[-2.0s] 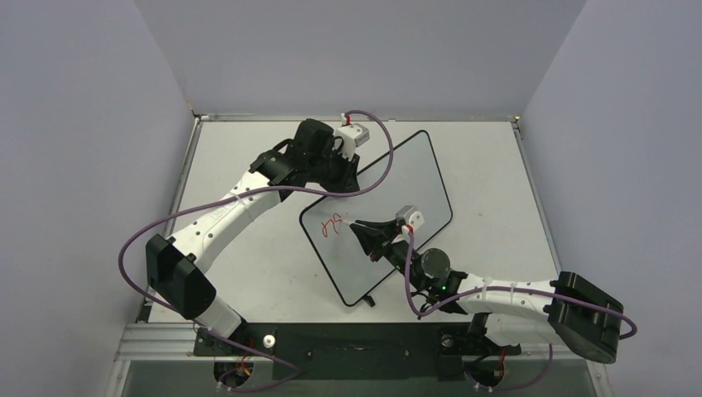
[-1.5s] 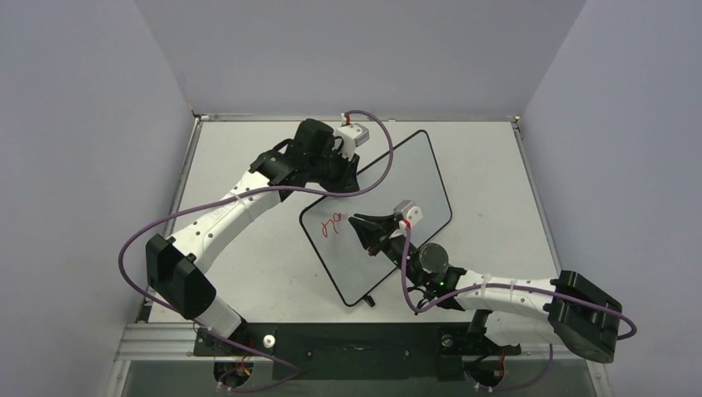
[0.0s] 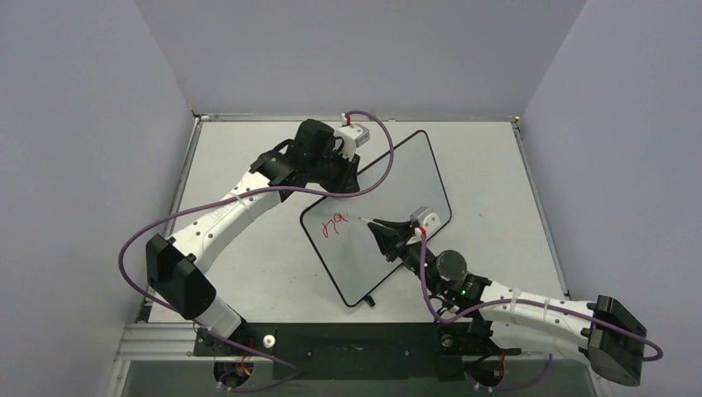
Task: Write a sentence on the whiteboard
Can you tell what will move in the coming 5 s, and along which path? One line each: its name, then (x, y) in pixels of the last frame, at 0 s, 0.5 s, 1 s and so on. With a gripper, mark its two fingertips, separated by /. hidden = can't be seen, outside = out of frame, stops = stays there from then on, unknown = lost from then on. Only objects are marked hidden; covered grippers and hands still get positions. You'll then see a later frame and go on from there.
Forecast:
red marker: (371, 224) (365, 214) (363, 210) (358, 213) (361, 221) (366, 229) (362, 225) (356, 217) (356, 212) (359, 207) (360, 207)
robot's right gripper: (370, 221)/(373, 219) (363, 211)/(366, 209) (361, 207)/(363, 205) (353, 210)/(356, 208) (353, 209)/(355, 207) (363, 225)/(365, 224) (364, 226)/(366, 224) (352, 215)/(355, 213) (350, 210)/(353, 208) (356, 203)/(359, 201) (359, 201)/(362, 200)

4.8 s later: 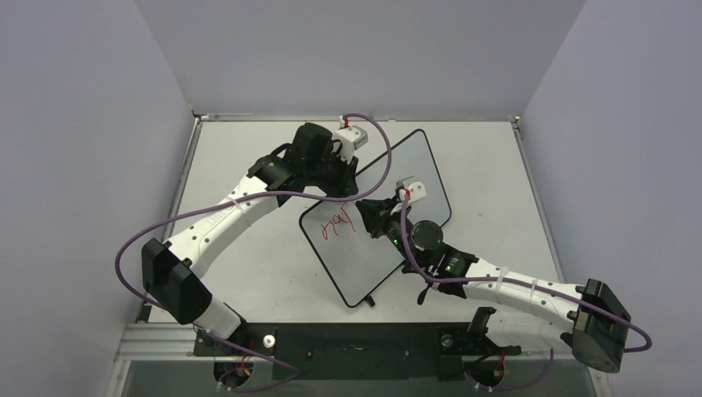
red marker: (361, 205) (360, 211) (362, 213) (373, 207) (373, 206) (370, 204) (368, 203) (367, 205) (372, 214) (370, 215) (366, 207)
robot's right gripper: (358, 201)/(361, 199) (362, 206)/(366, 205) (358, 211)/(361, 210) (374, 202)/(378, 201) (370, 202)/(373, 201) (367, 198)/(370, 197) (366, 198)/(369, 197) (364, 198)/(367, 197) (372, 217)/(375, 217) (369, 206)/(372, 205) (363, 202)/(366, 200)

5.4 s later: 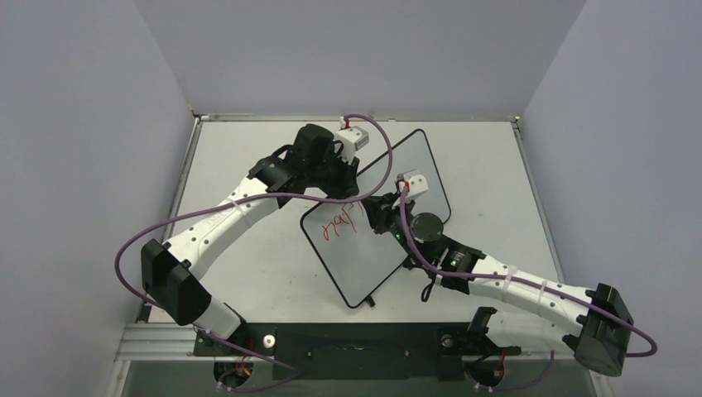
red marker: (366, 203) (367, 202) (372, 198) (377, 194) (375, 196) (372, 199) (369, 202) (375, 200) (389, 194) stops
robot's right gripper: (364, 198)/(367, 197) (364, 195)/(367, 194) (365, 193)/(369, 192) (374, 187)/(377, 186) (374, 191)/(377, 190) (368, 196)/(371, 195) (367, 198)/(370, 197) (369, 201)/(372, 199) (390, 191)/(393, 190) stops

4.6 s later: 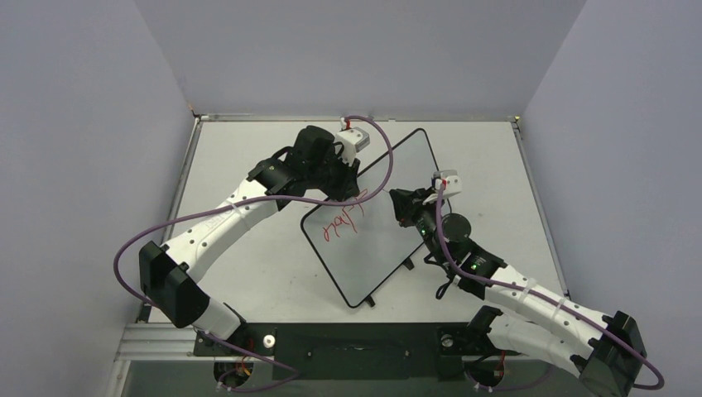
red marker: (393, 193) (393, 193) (389, 194) (387, 195) (387, 196) (390, 201) (393, 200) (381, 188) (379, 184) (383, 185) (395, 186)
robot's right gripper: (393, 190)/(396, 189) (392, 189)/(396, 188) (389, 190)/(392, 190) (386, 192)/(389, 191) (386, 192)/(389, 191) (389, 199)/(392, 199) (391, 197)/(394, 197) (378, 184)/(381, 184) (377, 180)/(380, 179) (381, 180)/(384, 179) (396, 182)/(399, 182)

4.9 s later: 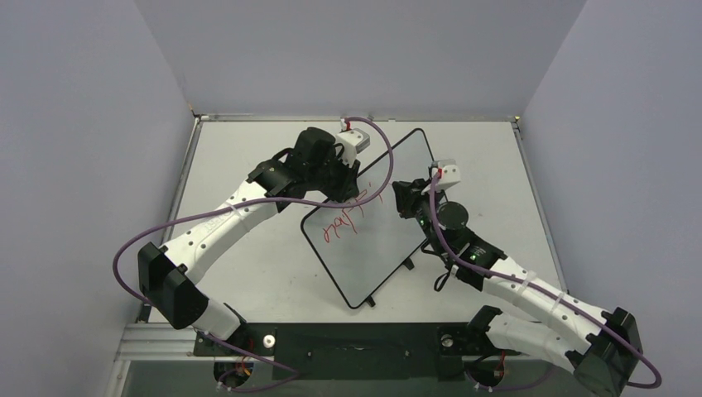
red marker: (395, 185) (394, 187) (395, 191) (395, 188) (396, 180) (401, 181) (406, 183) (409, 178) (410, 172) stops
robot's right gripper: (395, 182)/(399, 181) (393, 184)/(397, 184) (395, 191)/(398, 190) (393, 186)/(396, 185) (395, 176)/(398, 176) (400, 178)/(403, 178) (406, 181)/(409, 181) (406, 177)/(409, 177) (410, 169)/(413, 169) (405, 165)/(408, 165) (403, 169)/(406, 169)

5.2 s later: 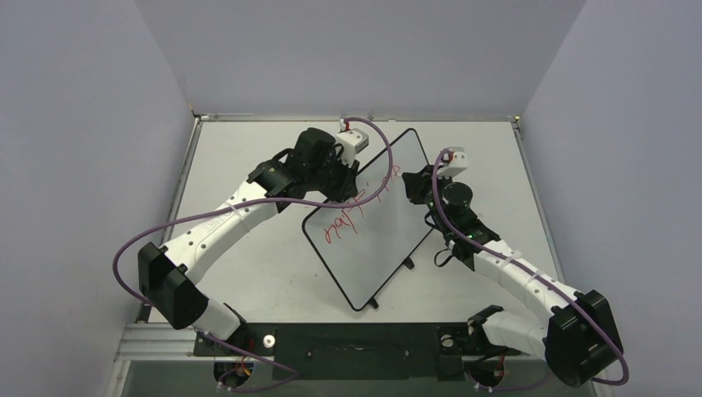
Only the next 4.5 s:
red marker: (406, 177) (412, 178) (417, 170) (417, 164) (416, 158) (413, 158) (413, 161) (417, 161) (419, 167) (427, 164)
robot's right gripper: (404, 174)/(407, 174) (410, 176)/(413, 176) (417, 168)/(420, 168) (416, 159)/(419, 159) (417, 155)/(420, 155) (412, 156)/(415, 157) (411, 160)/(414, 161) (416, 159)/(419, 160) (417, 166)/(420, 166) (426, 160)/(428, 161)

